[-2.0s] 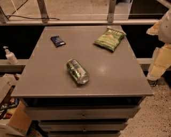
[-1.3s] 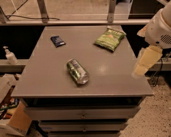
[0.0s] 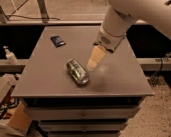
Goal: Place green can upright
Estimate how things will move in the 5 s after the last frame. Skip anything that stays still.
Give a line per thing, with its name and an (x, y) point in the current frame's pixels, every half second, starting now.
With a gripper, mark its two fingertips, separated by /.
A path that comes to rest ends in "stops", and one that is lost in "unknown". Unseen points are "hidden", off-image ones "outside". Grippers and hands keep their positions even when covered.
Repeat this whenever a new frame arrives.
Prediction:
green soda can: (78, 71) (78, 71) (78, 71) (78, 71) (78, 71) (78, 71) (78, 71) (78, 71) (78, 71) (78, 71) (80, 68)
robot gripper with yellow fingers: (90, 69)/(100, 38) (79, 66)/(96, 39) (76, 66)/(97, 41) (74, 67)/(98, 44) (65, 68)/(94, 47) (57, 68)/(89, 49) (53, 69)/(86, 51) (53, 72)/(85, 53) (58, 75)/(88, 56) (65, 75)/(86, 58) (69, 70)/(85, 58)

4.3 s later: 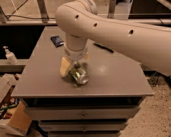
green soda can: (78, 71) (80, 69) (81, 62) (81, 56) (82, 52) (83, 49) (84, 49) (85, 46) (84, 44) (82, 45) (82, 48)
robot gripper with yellow fingers: (63, 76)/(87, 59) (68, 72)/(86, 58) (69, 62)/(86, 52) (70, 54)/(83, 45) (71, 47)/(81, 40) (73, 44)/(80, 37) (74, 44)/(80, 37) (75, 41)/(81, 33) (75, 40)/(80, 30) (74, 42)/(80, 31) (74, 47)/(80, 35)

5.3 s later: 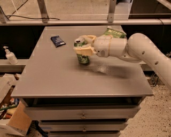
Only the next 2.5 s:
green soda can: (82, 51) (86, 51) (90, 51) (94, 53) (95, 54) (95, 54)
robot gripper with yellow fingers: (74, 50)/(80, 37) (78, 50)/(84, 37) (82, 50)/(88, 37) (83, 55)/(93, 36) (86, 62)/(102, 34) (92, 62)/(110, 34)

